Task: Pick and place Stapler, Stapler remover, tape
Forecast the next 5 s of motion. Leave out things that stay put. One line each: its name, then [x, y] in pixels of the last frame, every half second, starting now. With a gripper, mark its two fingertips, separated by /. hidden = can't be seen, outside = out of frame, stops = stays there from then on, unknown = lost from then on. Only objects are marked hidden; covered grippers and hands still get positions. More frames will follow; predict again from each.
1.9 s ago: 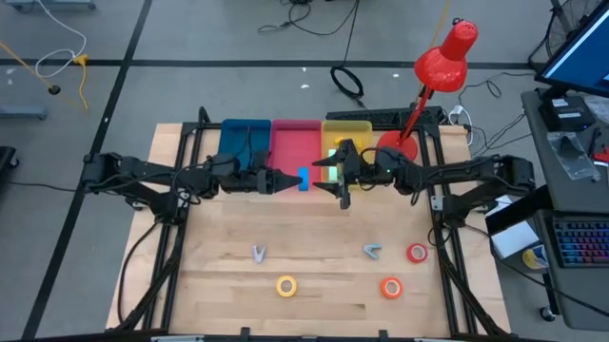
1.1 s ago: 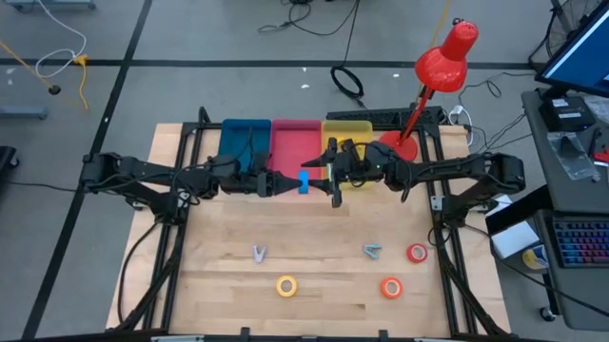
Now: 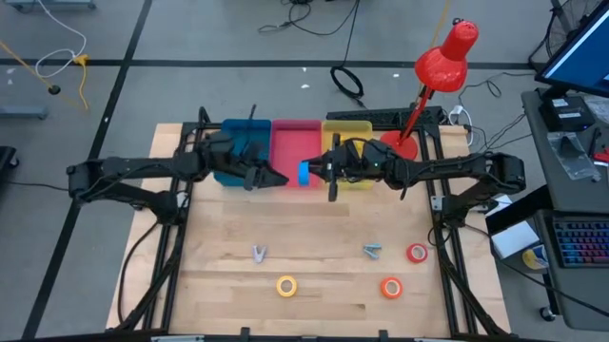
blue tape roll: [304, 173] [293, 156] [280, 146] [291, 153] [298, 160] stops
robot's left gripper: [289, 181]/[288, 183] [255, 161]/[257, 164] [233, 158]/[235, 161] [233, 164]/[235, 167] stops
robot's right gripper: [303, 164]/[303, 162] [295, 147]/[296, 145] [281, 137]/[282, 136] [294, 148]/[295, 146] [300, 154]/[301, 152] [303, 162]/[304, 160] [301, 162]/[303, 158] [301, 160]/[304, 152] [362, 190]/[365, 180] [418, 218]/[419, 206] [422, 244]/[423, 232]

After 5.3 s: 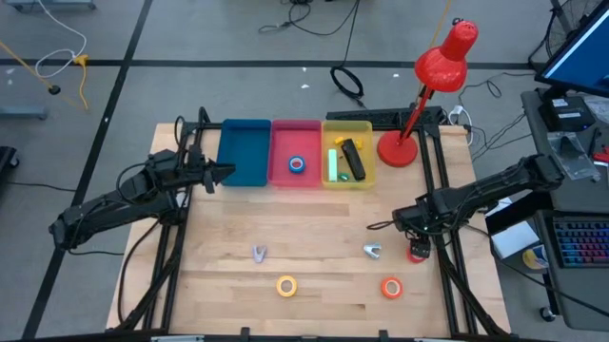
red tape roll: [417, 253] [414, 250] [396, 247] [356, 212] [317, 189] [287, 173] [284, 168] [283, 163] [285, 163] [273, 159] [275, 148]
robot's left gripper: [236, 165]/[237, 168] [238, 166]/[240, 169] [241, 167]/[243, 169] [255, 168]/[255, 170] [268, 174]/[267, 178] [280, 174]/[279, 178] [283, 170]/[282, 174] [285, 169]/[285, 173] [290, 171]/[290, 172] [278, 167]/[278, 168] [277, 154]/[278, 155]
robot's right gripper: [419, 248]/[422, 237] [418, 247]/[423, 239] [404, 244]/[405, 243] [355, 212]/[355, 211] [316, 174]/[316, 173] [285, 171]/[285, 171] [283, 166]/[283, 165] [281, 163]/[281, 162] [282, 164]/[282, 163] [288, 169]/[288, 166] [309, 174]/[307, 172]

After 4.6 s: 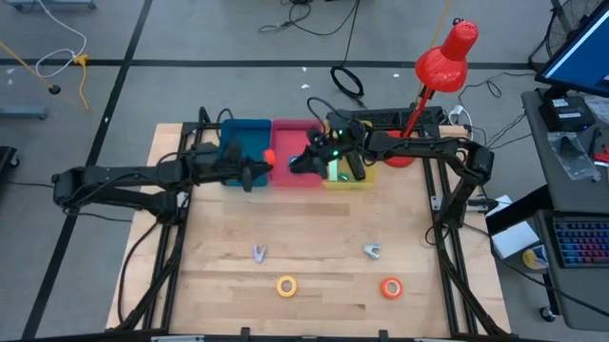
red tape roll: [269, 158] [277, 145] [295, 128] [299, 141] [299, 142] [301, 146] stops
robot's left gripper: [274, 165]/[274, 166] [281, 151]/[282, 152] [296, 135]/[297, 136] [293, 140]/[294, 141] [292, 139]/[294, 141] [291, 137]/[298, 141] [285, 132]/[292, 138] [294, 150]/[299, 158] [287, 192]/[291, 201] [263, 214]/[265, 224] [258, 223]/[259, 234]
robot's right gripper: [291, 169]/[291, 165] [314, 175]/[313, 173] [357, 174]/[360, 170] [390, 182]/[393, 180] [391, 184]/[395, 182] [383, 182]/[386, 180] [387, 218]/[387, 215] [398, 254]/[398, 250] [398, 279]/[399, 275] stops

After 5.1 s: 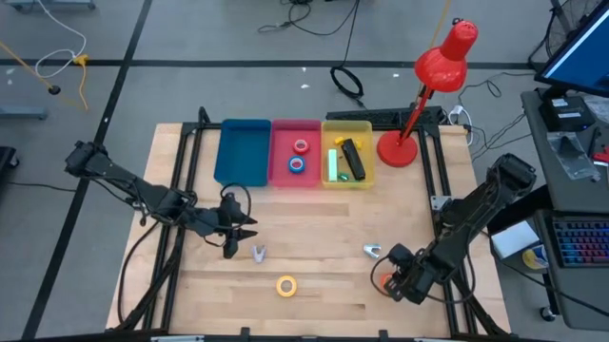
orange tape roll: [390, 283] [389, 282] [389, 281] [388, 281] [389, 282] [387, 281] [352, 241] [328, 204] [320, 193] [318, 191] [312, 185]
robot's left gripper: [258, 223]/[259, 234] [258, 223]/[259, 234] [258, 223]/[259, 233] [258, 222]/[259, 232] [258, 222]/[259, 232] [258, 221]/[260, 231] [276, 215]/[275, 225] [294, 206]/[293, 214] [313, 195]/[313, 202] [324, 192]/[324, 199] [318, 194]/[318, 195]
robot's right gripper: [396, 282]/[400, 279] [402, 279]/[406, 276] [406, 284]/[411, 281] [397, 281]/[407, 275] [391, 283]/[399, 278] [394, 279]/[396, 278] [354, 243]/[355, 243] [326, 196]/[326, 196] [318, 190]/[318, 189] [318, 189]/[318, 189] [323, 206]/[323, 203]

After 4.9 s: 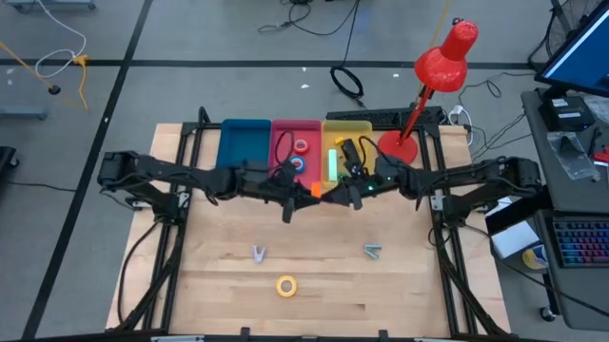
orange tape roll: [316, 191] [289, 152] hidden hidden hidden hidden hidden hidden [288, 136] stops
robot's left gripper: [323, 197]/[323, 199] [296, 155]/[298, 156] [296, 135]/[298, 135] [288, 138]/[290, 139] [291, 139]/[295, 142] [286, 135]/[294, 139] [286, 131]/[294, 135] [281, 169]/[286, 176] [284, 234]/[288, 244] [282, 255]/[286, 265] [281, 262]/[284, 272]
robot's right gripper: [321, 199]/[320, 198] [332, 216]/[330, 213] [329, 197]/[326, 194] [326, 187]/[324, 184] [325, 185]/[324, 182] [325, 185]/[324, 182] [326, 185]/[324, 182] [337, 205]/[333, 202] [345, 214]/[339, 210] [351, 213]/[347, 208] [370, 213]/[368, 208]

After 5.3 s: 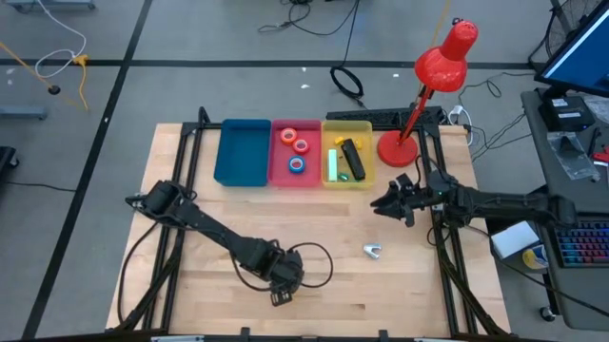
yellow tape roll: [286, 286] [286, 286] [286, 286] [286, 286] [290, 271] [290, 203] [289, 144] [287, 150] [285, 151] [284, 150] hidden
robot's left gripper: [283, 271]/[286, 281] [285, 265]/[288, 275] [283, 269]/[286, 278] [282, 268]/[286, 282] [280, 271]/[284, 278] [291, 179]/[293, 181] [280, 139]/[282, 140] [284, 141]/[285, 143] [280, 142]/[282, 144] [277, 138]/[281, 144] [278, 135]/[284, 144]
robot's right gripper: [373, 210]/[371, 205] [373, 209]/[371, 204] [373, 209]/[371, 204] [373, 209]/[371, 204] [373, 209]/[371, 204] [373, 208]/[371, 203] [372, 206]/[371, 201] [371, 203]/[370, 199] [371, 198]/[371, 194] stops

